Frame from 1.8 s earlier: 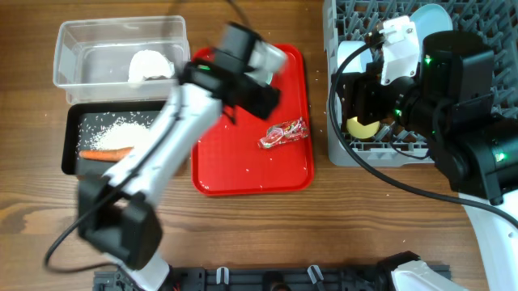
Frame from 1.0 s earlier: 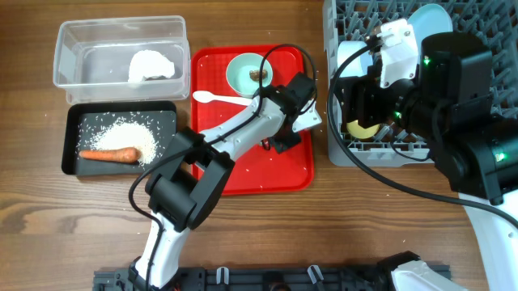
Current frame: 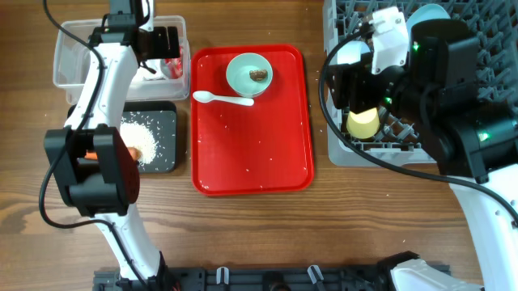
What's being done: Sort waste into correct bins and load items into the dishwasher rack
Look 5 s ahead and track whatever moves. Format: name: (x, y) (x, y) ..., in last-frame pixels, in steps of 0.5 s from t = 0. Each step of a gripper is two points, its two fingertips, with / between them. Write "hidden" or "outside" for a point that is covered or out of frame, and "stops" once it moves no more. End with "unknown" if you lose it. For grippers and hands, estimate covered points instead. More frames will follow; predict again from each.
mint green bowl: (249, 74) (249, 74) hidden hidden hidden (171, 99) (129, 116) (122, 108) (125, 103) (128, 101) (131, 99)
brown food scrap: (258, 75) hidden hidden hidden hidden hidden (111, 124) hidden hidden hidden (157, 150)
robot's left gripper: (137, 45)/(176, 44) (210, 39)/(247, 51) (244, 67)/(275, 79) (266, 85)/(279, 94) (269, 91)/(269, 91) (220, 78)/(220, 78) (134, 94)/(134, 94) (118, 97)/(118, 97) (115, 92)/(115, 92) (109, 95)/(109, 95) (116, 84)/(116, 84)
robot's right gripper: (323, 70)/(359, 58) (315, 65)/(350, 53) (315, 68)/(350, 57) (315, 70)/(350, 59) (316, 74)/(350, 63) (316, 75)/(351, 64) (317, 78)/(351, 67) stops

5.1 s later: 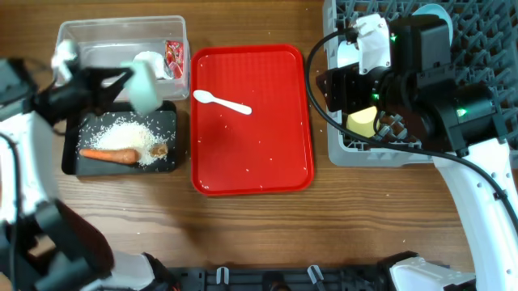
mint green bowl: (142, 86) hidden (234, 129) (234, 129) (249, 111) (301, 79) (442, 35) (428, 55) (431, 69) (420, 60) (385, 41)
robot's left gripper: (136, 71)/(136, 71) (254, 120)/(254, 120) (236, 125)/(265, 130) (126, 99)/(159, 81) (129, 111)/(160, 95) (128, 112)/(161, 95) (130, 110)/(165, 91) (132, 111)/(167, 92) stops
robot's right gripper: (318, 81)/(353, 70) (319, 81)/(354, 70) (317, 69)/(352, 58) (250, 95)/(275, 93) (259, 131)/(261, 132) (339, 57)/(340, 57) (443, 41)/(444, 41) (434, 60)/(435, 60) (442, 62)/(443, 62) (453, 70)/(454, 70) (450, 11)/(450, 11)

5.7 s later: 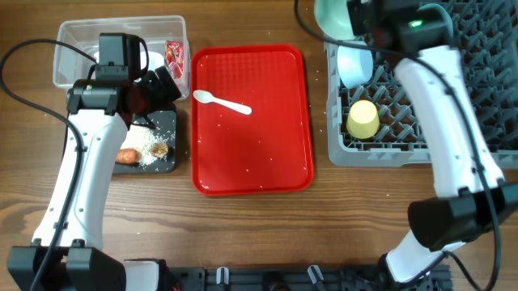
mint green bowl: (338, 15) (468, 0) (501, 66) (462, 70) (452, 83) (446, 87) (439, 90) (433, 89) hidden hidden (386, 90)
robot's right gripper: outside outside outside (473, 95)/(473, 95) (460, 103)/(460, 103) (456, 104)/(456, 104) (455, 105)/(456, 105) (442, 101)/(444, 102) (420, 106)/(425, 107) (386, 115)/(409, 120) (381, 100)/(424, 110)

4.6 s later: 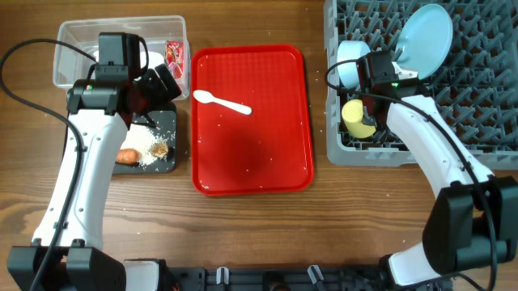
white plastic spoon: (222, 103) (222, 103) (222, 103) (222, 103) (222, 103) (222, 104) (220, 113) (227, 123) (248, 116) (388, 104) (395, 126)
robot's left gripper: (132, 107)/(170, 86) (132, 105)/(170, 84) (133, 105)/(170, 84) (121, 107)/(156, 83) (117, 112)/(151, 87) (117, 112)/(151, 87) (111, 113)/(146, 88) stops
robot's right gripper: (383, 114)/(412, 120) (380, 99)/(423, 109) (339, 80)/(368, 79) (263, 59)/(301, 45) (213, 88)/(238, 73) (212, 94)/(234, 86) (208, 120)/(219, 116) (214, 134)/(216, 133) (249, 110)/(252, 110) (389, 91)/(391, 92) (404, 137)/(405, 139)

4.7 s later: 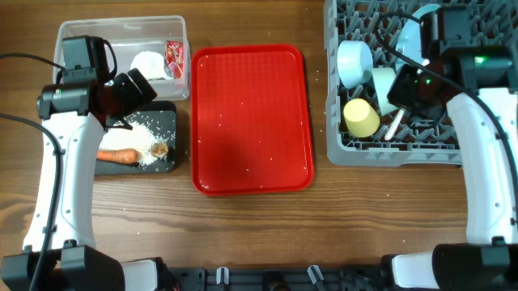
white plastic spoon: (403, 113) (389, 134) hidden hidden hidden hidden hidden hidden hidden hidden hidden
robot's left gripper: (111, 116)/(147, 91) (111, 116)/(147, 91) (111, 116)/(147, 91) (111, 116)/(147, 91) (111, 116)/(147, 91) (111, 116)/(147, 91) (111, 116)/(147, 91) (111, 116)/(147, 91) (111, 116)/(147, 91) (111, 115)/(146, 90) (120, 117)/(158, 108)
robot's right gripper: (404, 105)/(407, 106) (400, 132)/(400, 134) (397, 116)/(403, 157) (391, 93)/(430, 120) (328, 128)/(374, 110) (320, 118)/(365, 102) (341, 139)/(384, 124) (351, 153)/(396, 140) (349, 156)/(390, 145) stops

